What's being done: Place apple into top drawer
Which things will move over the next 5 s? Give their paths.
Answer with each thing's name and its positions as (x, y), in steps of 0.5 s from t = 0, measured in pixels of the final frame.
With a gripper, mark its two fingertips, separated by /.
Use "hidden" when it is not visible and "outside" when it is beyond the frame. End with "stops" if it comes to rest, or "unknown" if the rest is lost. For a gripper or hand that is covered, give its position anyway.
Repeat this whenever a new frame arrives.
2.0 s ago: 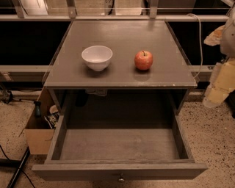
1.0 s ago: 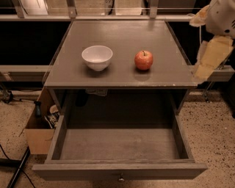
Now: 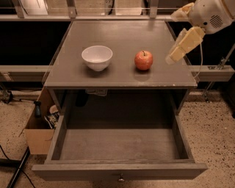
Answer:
robot gripper with yellow fingers: (169, 61)/(171, 17) (155, 61)/(162, 23) (148, 63)/(156, 29) (143, 66)/(151, 36) (136, 72)/(144, 44) (138, 72)/(146, 44) (137, 71)/(142, 48) (136, 68)/(140, 54) (136, 67)/(139, 56) (137, 67)/(139, 55) (139, 65)/(141, 52)

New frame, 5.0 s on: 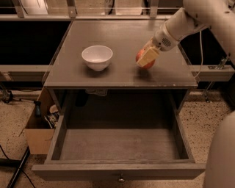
red apple: (145, 59) (155, 54) (169, 54) (178, 62) (184, 70) (175, 73) (164, 87) (156, 106) (145, 123) (143, 130) (142, 133)
robot gripper with yellow fingers: (139, 65)/(141, 52) (148, 61)/(150, 47) (162, 62)/(164, 44) (169, 72)/(172, 51) (174, 82)/(178, 59) (164, 82)/(168, 62) (153, 95)/(158, 77) (145, 114)/(150, 96) (136, 132)/(140, 113) (135, 137)/(139, 120) (133, 140)/(137, 124)

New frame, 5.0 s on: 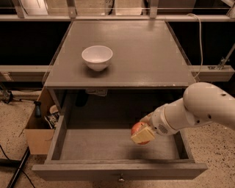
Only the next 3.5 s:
red apple: (142, 133) (136, 128) (133, 128) (131, 130) (131, 131) stops
robot gripper with yellow fingers: (133, 140)/(137, 124) (129, 134)/(133, 120) (126, 133)/(130, 120) (124, 135)/(128, 122) (123, 137)/(128, 124) stops

